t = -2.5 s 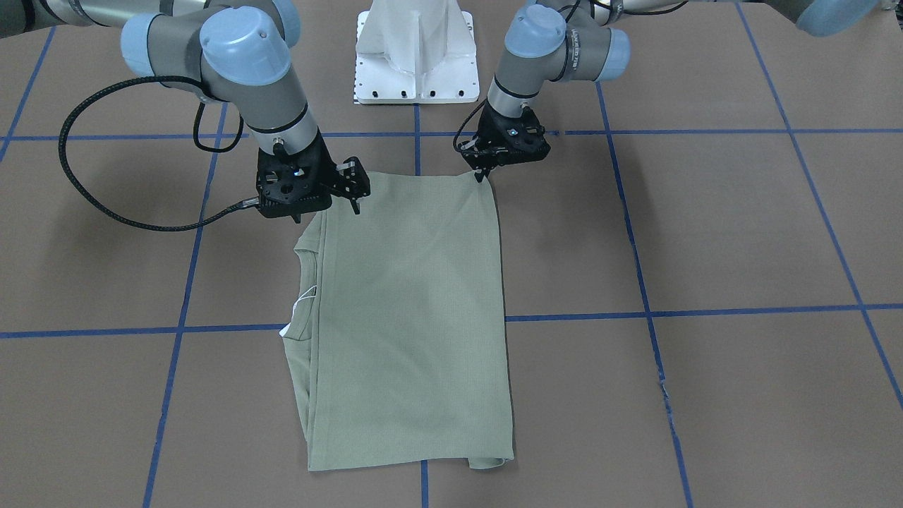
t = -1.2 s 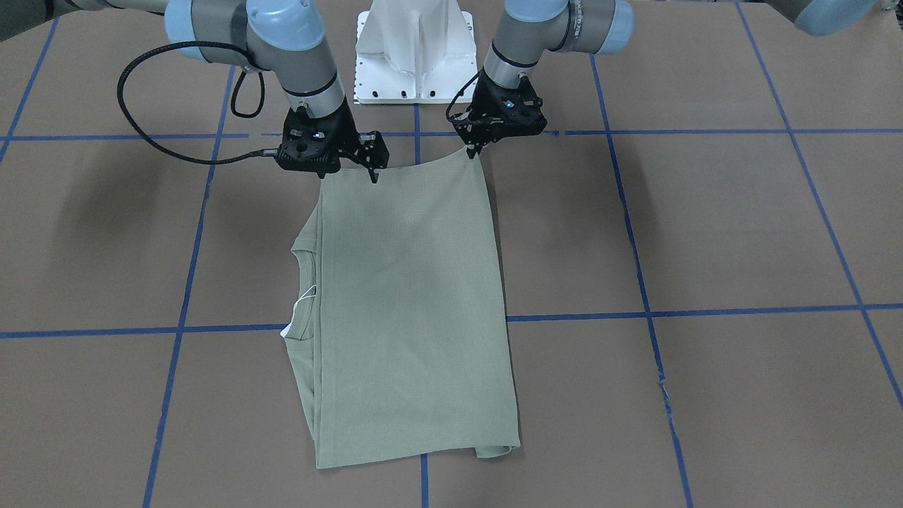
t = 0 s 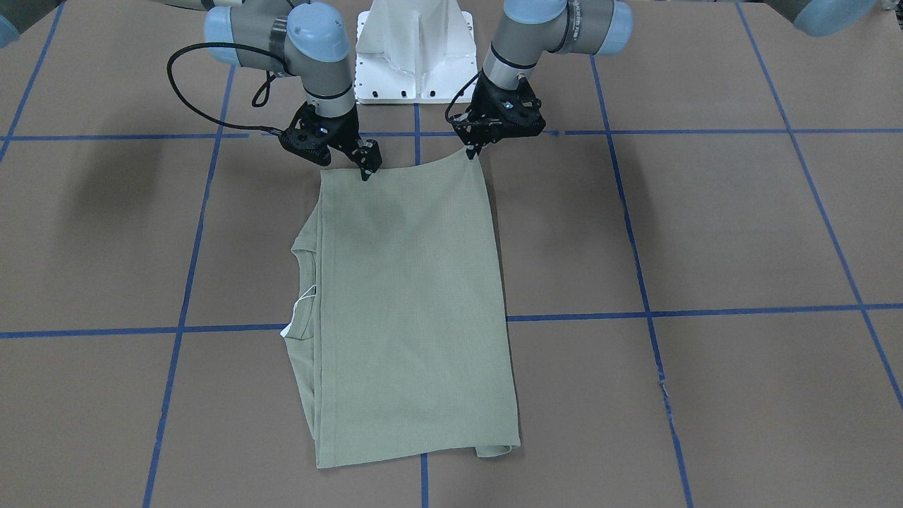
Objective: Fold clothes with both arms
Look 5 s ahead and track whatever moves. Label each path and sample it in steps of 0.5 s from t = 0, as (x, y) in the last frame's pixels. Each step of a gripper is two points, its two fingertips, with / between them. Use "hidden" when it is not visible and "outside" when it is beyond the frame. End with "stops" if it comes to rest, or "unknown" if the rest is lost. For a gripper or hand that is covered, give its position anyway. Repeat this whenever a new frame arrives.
sage green shirt: (405, 313) (405, 313) (405, 313) (405, 313) (405, 313) (405, 313) (405, 312) (405, 310) (405, 307) (409, 261) (412, 220)
robot's left gripper: (471, 157)/(470, 157) (471, 157)/(470, 157) (471, 157)/(470, 158) (471, 158)/(471, 158) (472, 158)/(471, 158) (472, 158)/(471, 158) (472, 159)/(471, 159) (472, 159)/(471, 160) (470, 156)/(469, 156) (464, 132)/(464, 132) (465, 67)/(464, 67)
robot's right gripper: (366, 177)/(327, 160) (368, 180)/(330, 163) (374, 182)/(336, 165) (378, 187)/(340, 172) (373, 187)/(335, 170) (371, 187)/(333, 170) (366, 186)/(340, 174) (358, 183)/(355, 182) (364, 175)/(361, 174) (365, 154)/(363, 153) (378, 88)/(375, 87)

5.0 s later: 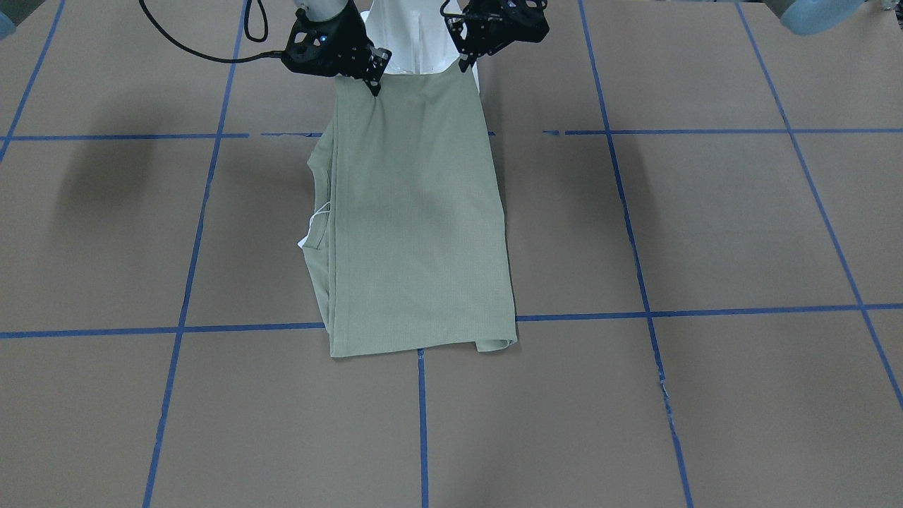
sage green shirt: (412, 219) (414, 229) (416, 238) (418, 248) (417, 253) stops
robot's left gripper: (464, 72)/(463, 71) (468, 60)/(467, 60) (474, 132)/(473, 132) (475, 181)/(475, 181) (478, 211)/(477, 211) (485, 252)/(484, 252) (541, 297)/(511, 303) (571, 299)/(522, 308) (661, 295)/(609, 299) (844, 279)/(776, 279) outside
robot's right gripper: (377, 93)/(375, 93) (376, 94)/(374, 94) (369, 150)/(367, 149) (379, 209)/(377, 209) (378, 241)/(376, 241) (376, 269)/(374, 268) (383, 323)/(357, 311) (383, 339)/(340, 319) (306, 352)/(257, 335) (124, 337)/(60, 331) outside

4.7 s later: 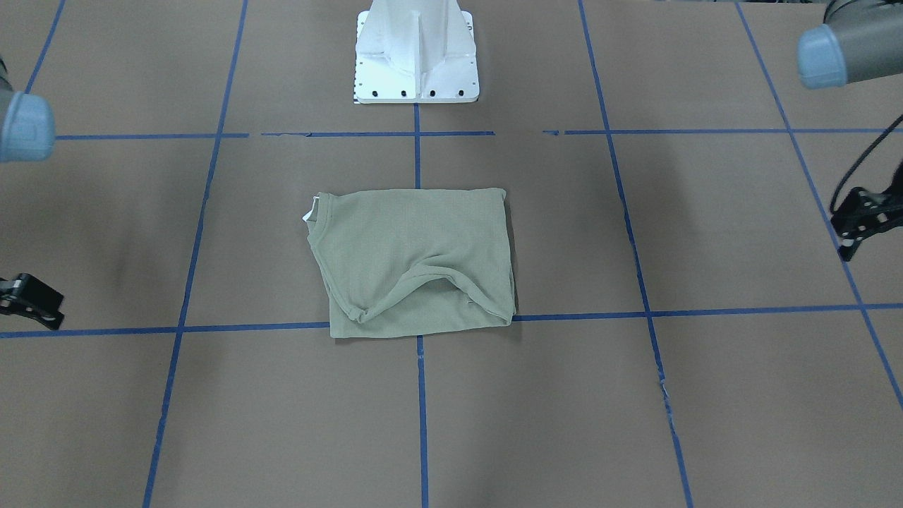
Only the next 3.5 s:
robot's left gripper: outside/(846, 259) outside outside outside stops
robot's right gripper: (58, 323)/outside outside outside outside outside outside stops

